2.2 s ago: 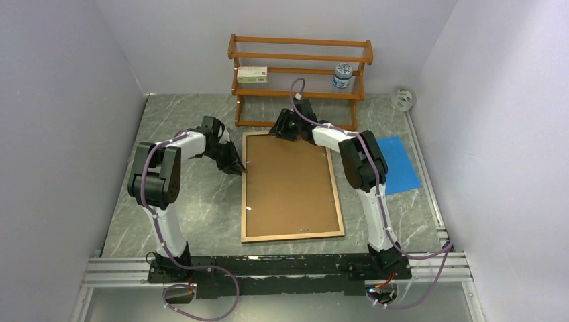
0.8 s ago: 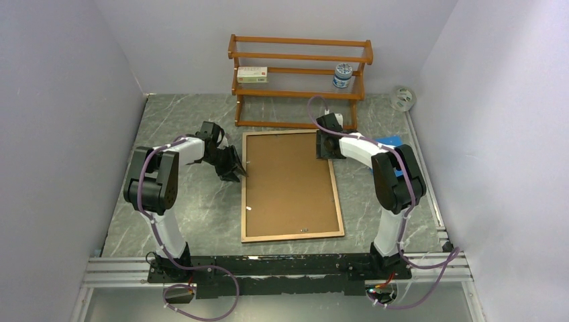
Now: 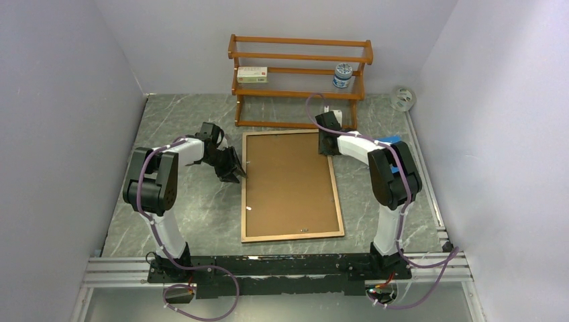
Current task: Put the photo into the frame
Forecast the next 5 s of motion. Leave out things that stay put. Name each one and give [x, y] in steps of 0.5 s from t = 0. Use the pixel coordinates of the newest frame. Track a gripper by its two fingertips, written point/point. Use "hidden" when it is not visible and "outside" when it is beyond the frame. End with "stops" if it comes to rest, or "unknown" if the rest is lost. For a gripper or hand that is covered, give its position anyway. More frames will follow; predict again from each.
robot's left gripper: [239, 181]/[247, 177] [239, 181]/[246, 177] [239, 181]/[246, 177] [239, 182]/[246, 177] [239, 182]/[246, 177] [236, 188]/[244, 183] [241, 195]/[248, 189] [243, 195]/[247, 191] [243, 195]/[247, 191] [243, 195]/[247, 191] [237, 194]/[244, 188]
robot's right gripper: [326, 151]/[334, 151] [322, 153]/[336, 154] [323, 150]/[331, 151] [326, 150]/[330, 151] [323, 152]/[334, 153] [321, 161]/[336, 164] [304, 213]/[310, 213] [301, 225]/[306, 224] [301, 230]/[304, 230] [297, 231]/[303, 230] [289, 196]/[300, 195]

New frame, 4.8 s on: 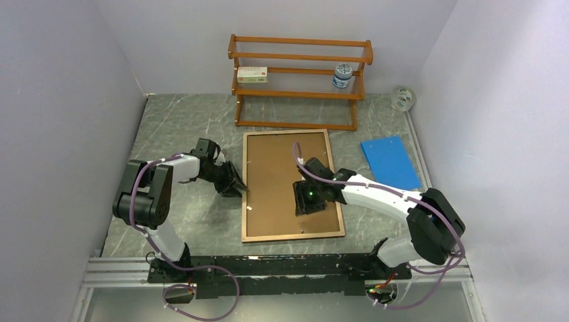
picture frame with landscape photo: [288, 182] [288, 182] [288, 182] [290, 182] [291, 182] [289, 181] [285, 179] [269, 171] [239, 160] [228, 154] [231, 159]
robot's left gripper: [241, 195]/[248, 190] [216, 187]/[226, 180] [203, 206]/[213, 197] [206, 210]/[216, 201] [228, 214]/[238, 204] [245, 206]/[250, 198] [248, 199]/[249, 196] [235, 179]/[238, 177] [212, 149]/[216, 150] [207, 139]/[212, 140] [216, 139]/[220, 142]
robot's right gripper: [297, 213]/[306, 212] [260, 177]/[274, 175] [238, 185]/[254, 179] [246, 189]/[251, 187] [249, 194]/[253, 194] [243, 180]/[247, 180] [236, 177]/[247, 178] [271, 137]/[292, 145] [283, 124]/[304, 135] [253, 109]/[271, 123] [245, 111]/[260, 127]

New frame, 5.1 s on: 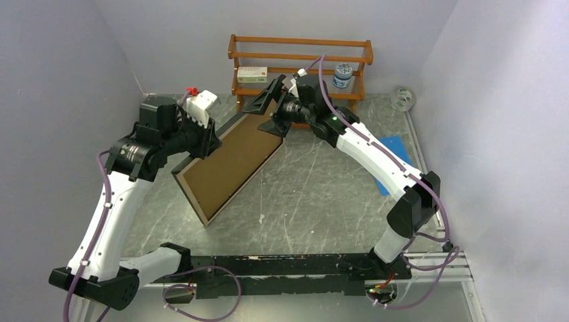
picture frame with landscape photo: [231, 160] [238, 165] [255, 172] [271, 179] [283, 188] [287, 192] [286, 193] [285, 188] stops
robot's left gripper: [217, 140]/[222, 142] [226, 138]/[239, 152] [254, 148]/[259, 160] [267, 147]/[272, 150] [235, 159]/[251, 151] [235, 179]/[251, 170] [242, 178]/[255, 168] [242, 179]/[254, 169] [221, 178]/[240, 168] [191, 154]/[216, 145] [155, 167]/[184, 159]
robot's right gripper: [243, 110]/[258, 127] [239, 116]/[255, 131] [263, 121]/[277, 137] [296, 143]/[306, 153] [313, 163]/[326, 174] [323, 175]/[337, 188] [327, 175]/[343, 188] [321, 158]/[335, 168] [322, 143]/[341, 155] [371, 132]/[397, 146] [403, 150]/[432, 167]

